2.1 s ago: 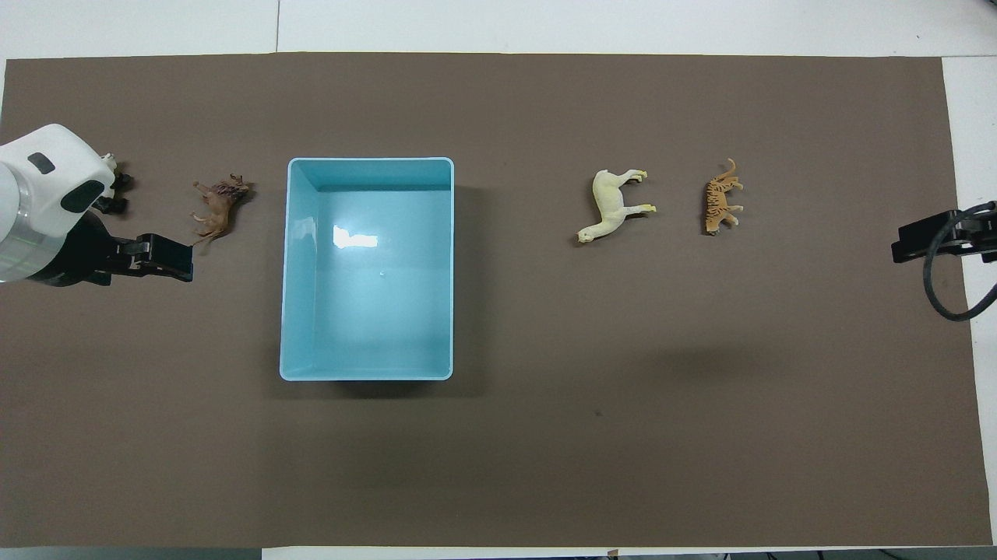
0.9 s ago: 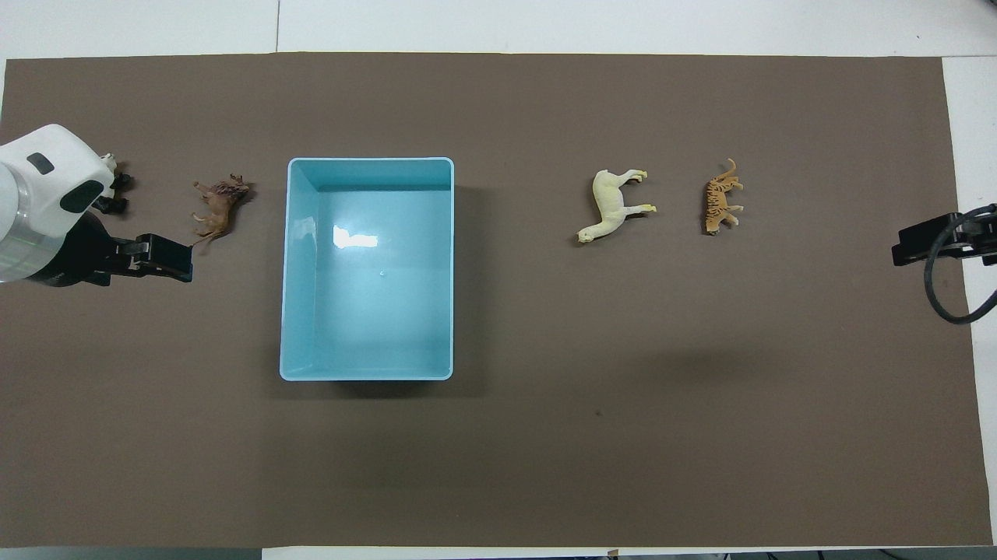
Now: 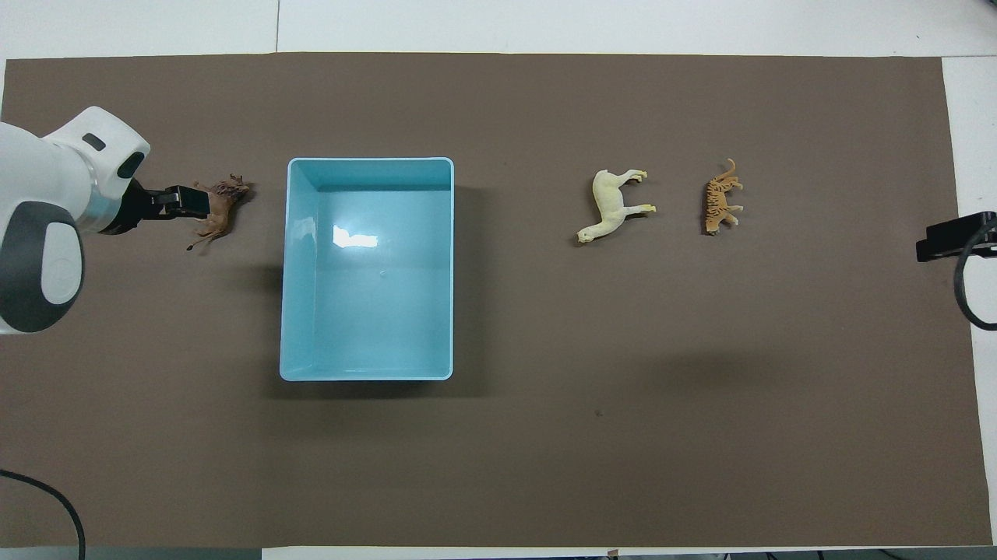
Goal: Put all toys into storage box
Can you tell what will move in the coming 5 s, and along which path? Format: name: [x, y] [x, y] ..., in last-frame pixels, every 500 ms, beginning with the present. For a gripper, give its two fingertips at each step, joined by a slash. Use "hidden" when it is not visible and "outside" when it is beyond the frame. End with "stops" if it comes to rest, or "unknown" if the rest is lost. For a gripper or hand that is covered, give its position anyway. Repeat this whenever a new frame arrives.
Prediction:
cream toy horse: [614, 204] [614, 204] [614, 204] [614, 204] [614, 204] [614, 204] [614, 204] [612, 199] [626, 179] hidden hidden
robot's left gripper: [195, 207]/[129, 216] [215, 212]/[158, 216] [232, 219]/[177, 223] [238, 227]/[184, 228] [224, 225]/[196, 226] [209, 206]/[181, 209] [207, 196]/[158, 200] [231, 213]/[176, 219] [231, 219]/[181, 225] [211, 217]/[200, 219] [208, 211]/[201, 213]
robot's right gripper: outside/[926, 249] [820, 203]/[752, 203] [693, 193]/[635, 194] [658, 196]/[603, 202] [656, 190]/[602, 198] [648, 192]/[594, 200] [628, 199]/[588, 207] [623, 196]/[600, 200] [638, 175]/[614, 179] [659, 161]/[633, 165] [673, 159]/[646, 162]

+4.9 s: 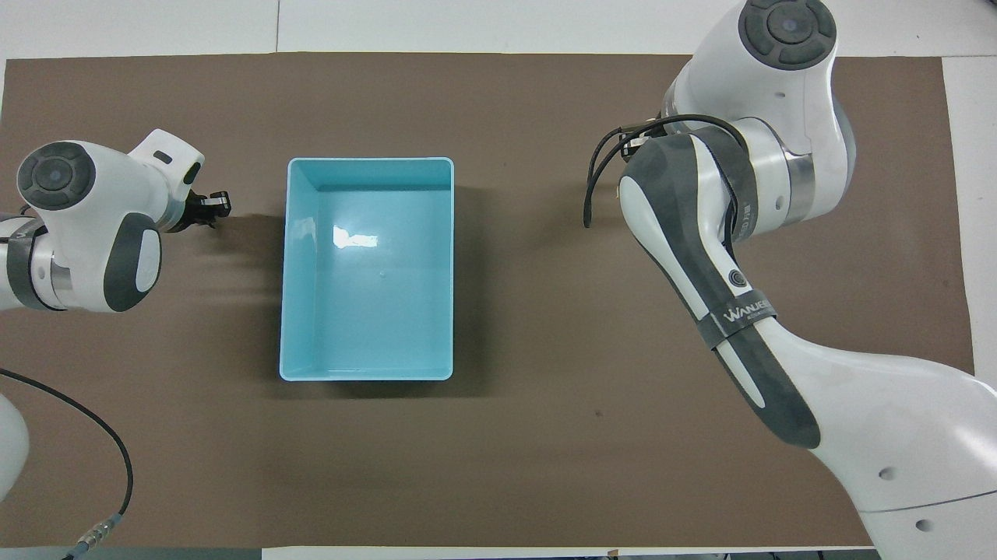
cream toy horse: hidden hidden [665, 162] [619, 178] [478, 224] [379, 260] hidden [358, 302] stops
black and white toy panda: hidden hidden hidden [106, 184] [106, 184] [106, 184] [106, 184] [107, 183] [137, 177] [244, 179] [371, 236]
robot's left gripper: [208, 212]/[200, 214] [244, 191]/[235, 194] [375, 248]/[363, 254] [298, 214]/[234, 236] [115, 176]/[46, 187] [113, 178]/[51, 184] [128, 188]/[70, 192] [116, 183]/[91, 186] [139, 171]/[117, 178] [278, 183]/[255, 196] [352, 207]/[310, 233]
robot's right gripper: [672, 158]/[645, 161] [683, 158]/[655, 161] [694, 159]/[665, 162] [674, 161]/[645, 162] [483, 217]/[452, 218] [382, 270]/[356, 272] [414, 274]/[351, 270] [619, 155]/[550, 150] [738, 168]/[676, 158] [753, 189]/[698, 178] [749, 190]/[696, 180]

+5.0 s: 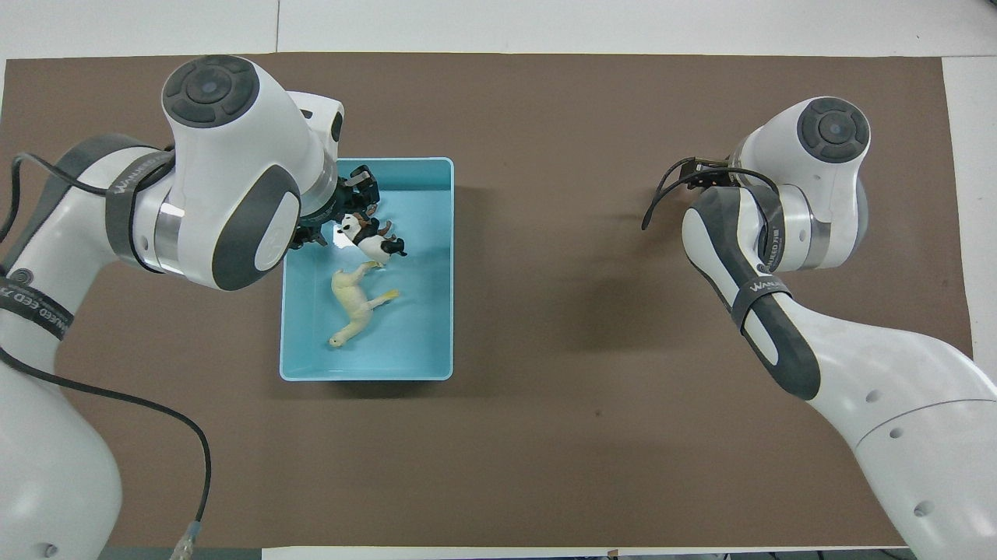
orange toy tiger: hidden hidden hidden [403, 246] hidden [385, 282] stops
robot's left gripper: [352, 207]/[310, 233] [231, 215]/[158, 240] [175, 247]/[98, 259] [187, 273]/[110, 282] [196, 269]/[119, 276] [205, 273]/[127, 278] [204, 265]/[126, 270] [207, 263]/[130, 269] [208, 262]/[131, 268] [201, 227]/[123, 233] [193, 240]/[111, 246]
robot's right gripper: [749, 190]/[696, 180] [731, 188]/[702, 182] [673, 158]/[639, 153] [433, 205]/[396, 203] [397, 250]/[334, 239] [534, 166]/[468, 145] [807, 105]/[741, 100] [928, 166]/[852, 155] [990, 243]/[908, 244] [995, 231]/[907, 236] [992, 217]/[903, 216]

